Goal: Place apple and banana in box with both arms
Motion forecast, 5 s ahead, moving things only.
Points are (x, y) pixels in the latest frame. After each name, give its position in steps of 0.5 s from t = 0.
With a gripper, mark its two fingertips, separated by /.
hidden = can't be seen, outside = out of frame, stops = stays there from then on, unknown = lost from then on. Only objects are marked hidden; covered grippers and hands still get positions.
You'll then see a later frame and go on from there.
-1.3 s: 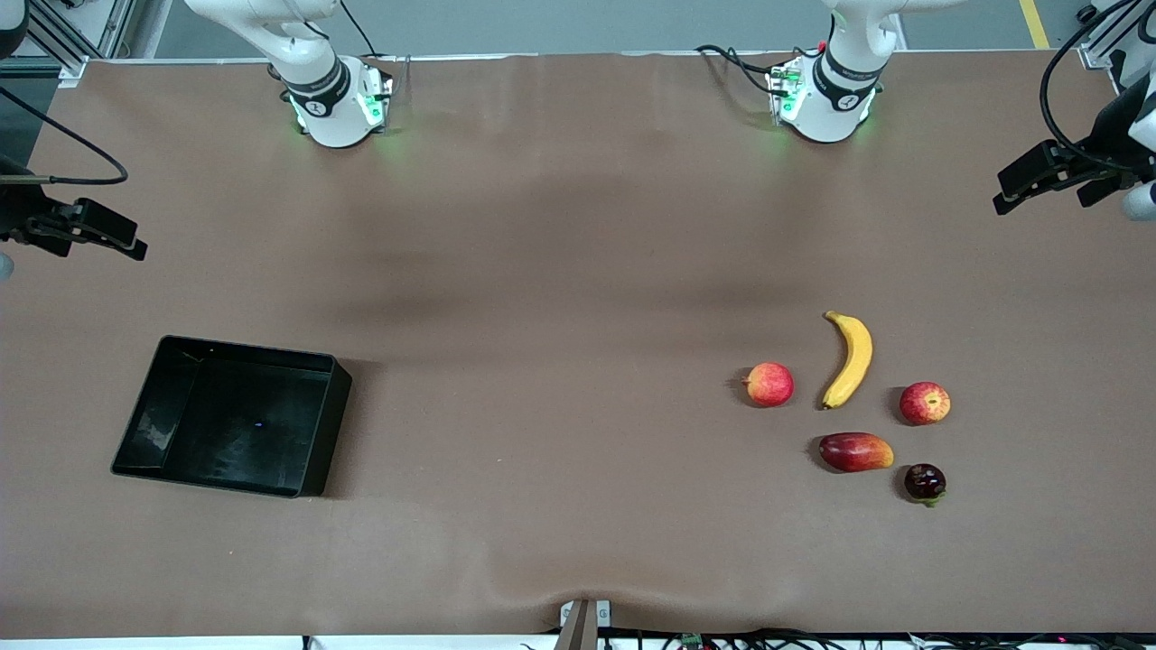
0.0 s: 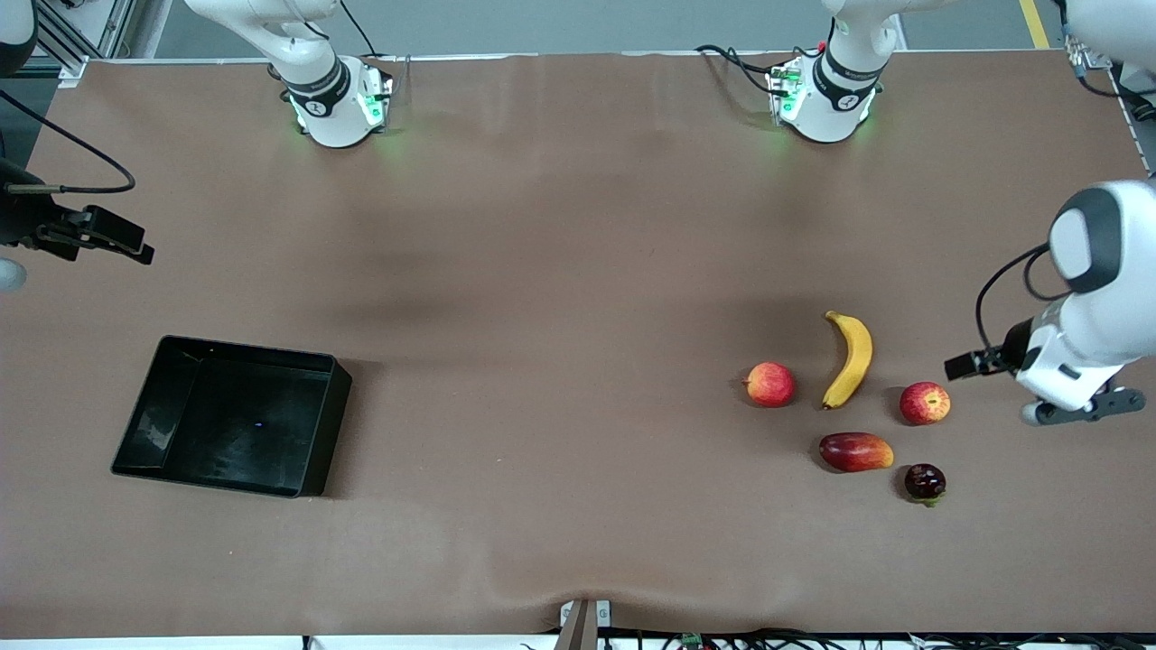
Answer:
red apple: (925, 403) (925, 403) (925, 403) (925, 403) (928, 404) (935, 398) (925, 391) (889, 384) (837, 379) (811, 378) (808, 379)
robot's left gripper: (950, 375)/(1007, 364) (920, 407)/(970, 397) (914, 409)/(962, 400) (909, 406)/(955, 398) (911, 406)/(949, 402) (919, 401)/(959, 397) (914, 393)/(956, 390) (877, 388)/(919, 379) (817, 384)/(858, 374) (785, 382)/(825, 369) (789, 386)/(829, 372)
robot's right gripper: (79, 254)/(147, 257) (103, 261)/(171, 262) (122, 270)/(189, 270) (132, 277)/(198, 277) (135, 279)/(201, 278) (147, 279)/(214, 275) (110, 316)/(173, 320) (100, 357)/(151, 368) (134, 377)/(180, 389) (131, 387)/(176, 396) (142, 393)/(173, 396)

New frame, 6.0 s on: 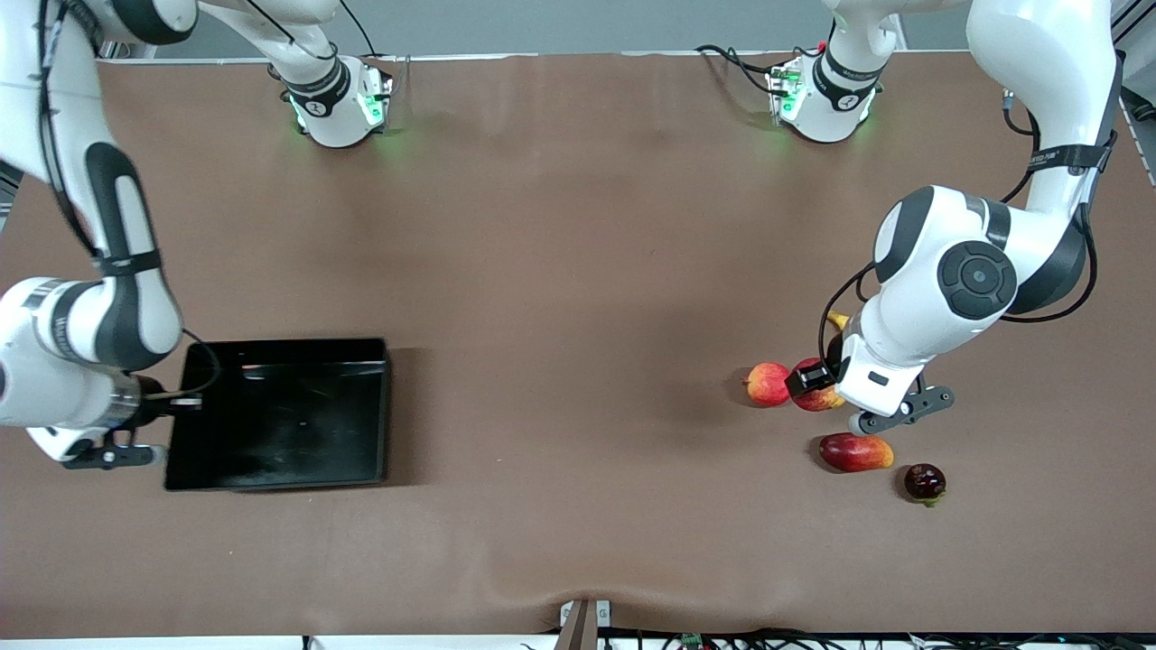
black box: (278, 413) (401, 399) (492, 370) (520, 368) (547, 366) (564, 365) stops
red apple: (815, 385) (805, 380) (773, 365) (711, 358) (648, 351) hidden hidden (609, 350) stops
robot's left gripper: (796, 392)/(836, 378) (788, 389)/(829, 375) (757, 373)/(797, 356) (692, 347)/(733, 335) (622, 340)/(660, 327) (597, 349)/(632, 335) (590, 358)/(633, 343) (665, 394)/(718, 372) (801, 387)/(859, 379) (836, 360)/(886, 366) (837, 355)/(870, 363)
robot's right gripper: (197, 408)/(199, 408) (319, 396)/(321, 396) (402, 367)/(404, 367) (473, 351)/(475, 351) (465, 349)/(490, 351) (407, 357)/(458, 358) (274, 353)/(328, 353) (149, 291)/(209, 296) (121, 241)/(184, 245) (107, 225)/(172, 229) (97, 221)/(164, 224)

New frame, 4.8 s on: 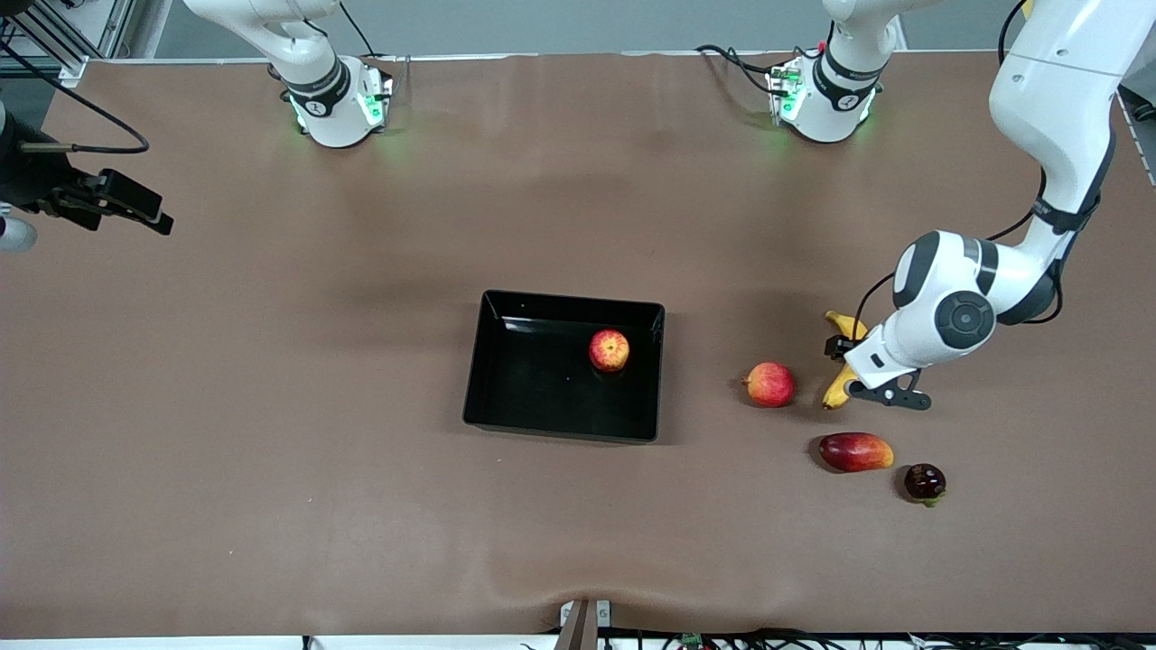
yellow banana: (853, 358) (851, 361) (756, 340) (614, 332) (556, 346) (547, 352) stops
robot's left gripper: (835, 355)/(877, 363) (846, 359)/(865, 363) (754, 338)/(776, 338) (610, 327)/(631, 323) (552, 339)/(572, 336) (545, 346)/(563, 343) (535, 362)/(578, 355) (692, 397)/(750, 373) (854, 366)/(922, 339) (938, 283)/(1018, 272) (970, 208)/(1049, 207)
robot's right gripper: (101, 224)/(167, 227) (96, 211)/(166, 212) (95, 199)/(166, 197) (93, 205)/(165, 202) (96, 208)/(168, 204) (82, 208)/(155, 207) (85, 211)/(157, 212) stops

